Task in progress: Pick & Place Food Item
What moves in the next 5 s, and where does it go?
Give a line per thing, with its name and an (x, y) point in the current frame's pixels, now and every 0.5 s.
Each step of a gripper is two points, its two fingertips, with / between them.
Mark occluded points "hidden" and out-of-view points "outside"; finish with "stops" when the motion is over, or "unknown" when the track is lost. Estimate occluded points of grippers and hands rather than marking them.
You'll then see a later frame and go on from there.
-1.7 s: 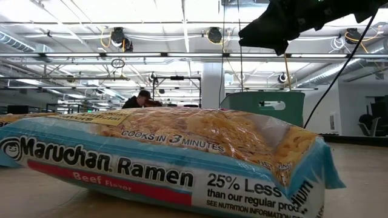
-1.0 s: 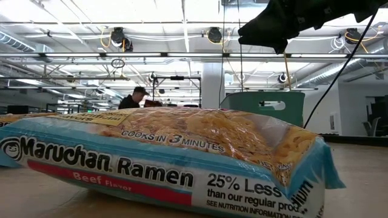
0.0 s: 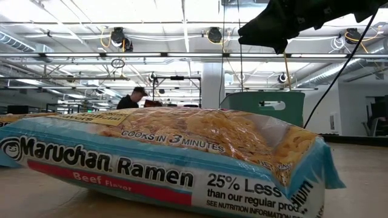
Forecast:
white spice bottle: hidden hidden hidden hidden hidden (88, 28) (155, 50) (178, 85) (182, 107) hidden hidden
robot's left gripper: outside outside outside outside outside (95, 12)/outside (158, 42)/(161, 38) (176, 79)/(179, 77) (179, 99)/(182, 97) (179, 113)/(182, 112) (180, 115)/(184, 114)

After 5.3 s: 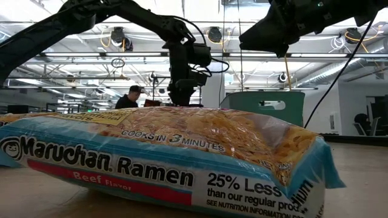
yellow ramen packet: (27, 127) (27, 127) (27, 127) (27, 127) (27, 127) (28, 127) (44, 115) (97, 64) (157, 20) (181, 34) (189, 41)
robot's left gripper: (180, 114)/(185, 115) (177, 86)/(182, 85) (165, 35)/(165, 21) (78, 79)/(75, 71) (22, 125)/(11, 125) (25, 125)/(22, 125) (37, 114)/(37, 114) (95, 39)/(95, 39) outside (189, 7)/(189, 7) (192, 9)/(192, 9)
robot's right gripper: (241, 39)/(242, 46) (241, 40)/(242, 46) (241, 40)/(242, 46) (242, 41)/(242, 48) (241, 40)/(242, 47) (241, 40)/(242, 47) (241, 40)/(242, 47) (241, 39)/(242, 47) (220, 31)/(222, 36) outside/(221, 11) (198, 13)/(197, 28)

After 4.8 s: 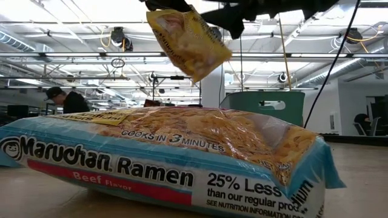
yellow ramen packet: (189, 42) (189, 39) (189, 36) (205, 34) (236, 65) (252, 98) (253, 109) stops
robot's left gripper: (191, 11)/(191, 11) (192, 9)/(192, 9) (194, 6)/(194, 5) outside (192, 27)/(195, 18) (192, 33)/(197, 25) stops
robot's right gripper: (204, 2)/(203, 19) (196, 16)/(195, 26) (196, 16)/(196, 16) (206, 10)/(206, 11) (243, 59)/(243, 59) (245, 91)/(245, 91) (238, 94)/(242, 95) (241, 81)/(251, 81) (254, 97)/(262, 97) (254, 99)/(254, 99) (255, 86)/(255, 86)

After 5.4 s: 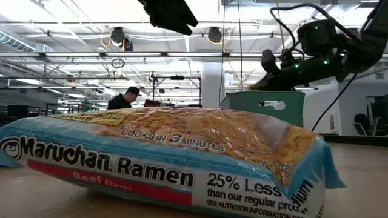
blue beef ramen packet: (170, 160) (170, 160) (170, 160) (170, 160) (170, 160) (171, 158) (177, 151) (183, 143) (187, 85) (224, 28) (243, 51)
robot's left gripper: (193, 33)/(198, 24) (193, 33)/(198, 24) (192, 34)/(197, 25) (192, 34)/(197, 25) (185, 38)/(180, 18) (174, 78)/(143, 55) (196, 97)/(135, 67) (177, 123)/(156, 119) (200, 16)/(199, 15) outside (233, 39)/(233, 39)
robot's right gripper: (254, 87)/(254, 87) (244, 99)/(244, 99) (253, 104)/(253, 104) (245, 92)/(252, 96) (247, 44)/(251, 56) (265, 7)/(263, 26) outside/(267, 11) outside/(267, 12) outside/(267, 9) outside/(278, 14) (276, 1)/(282, 16)

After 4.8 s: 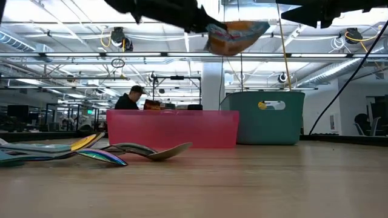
blue beef ramen packet: (235, 38) (255, 71) (267, 91) (268, 103) (269, 110) stops
white-handled metal spoon: (21, 147) (21, 147) (21, 147) (21, 147) (21, 147) (21, 147) (28, 146) (44, 140) (63, 126) (81, 113) (112, 100)
teal plastic spoon: (7, 157) (7, 157) (7, 157) (7, 157) (7, 157) (7, 157) (7, 157) (14, 153) (30, 142) (46, 132) (69, 127)
gold metal spoon: (62, 149) (62, 149) (62, 149) (62, 149) (62, 149) (62, 149) (63, 150) (67, 151) (76, 150) (85, 149) (90, 149)
robot's left gripper: (227, 27)/(227, 27) (247, 60)/(248, 60) (253, 70)/(256, 71) (233, 51)/(241, 45) (151, 50)/(147, 25) (60, 129)/(28, 116) (50, 153)/(7, 151) (70, 150)/(54, 152) (73, 147)/(70, 147) (100, 122)/(98, 121) (138, 102)/(138, 100)
robot's right gripper: (276, 1)/(282, 16) (275, 2)/(281, 17) (275, 3)/(281, 18) (276, 1)/(281, 18) outside/(281, 18) (276, 0)/(281, 18) (275, 2)/(280, 20) (274, 2)/(280, 20) (274, 2)/(280, 20) (271, 9)/(279, 25) (271, 9)/(279, 25)

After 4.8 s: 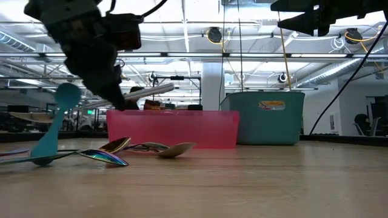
white-handled metal spoon: (93, 105) (141, 93) (178, 61) (185, 62) (181, 94) (178, 115) hidden hidden hidden hidden hidden
teal plastic spoon: (56, 125) (90, 128) (45, 150) stops
robot's left gripper: (126, 107)/(125, 105) (156, 91)/(156, 88) (191, 49)/(191, 46) (195, 52)/(195, 52) (191, 97)/(191, 98) (183, 116)/(184, 118) (182, 114)/(183, 117) (176, 69)/(175, 61) (100, 91)/(100, 84) (78, 143)/(79, 142) (89, 151)/(89, 150)

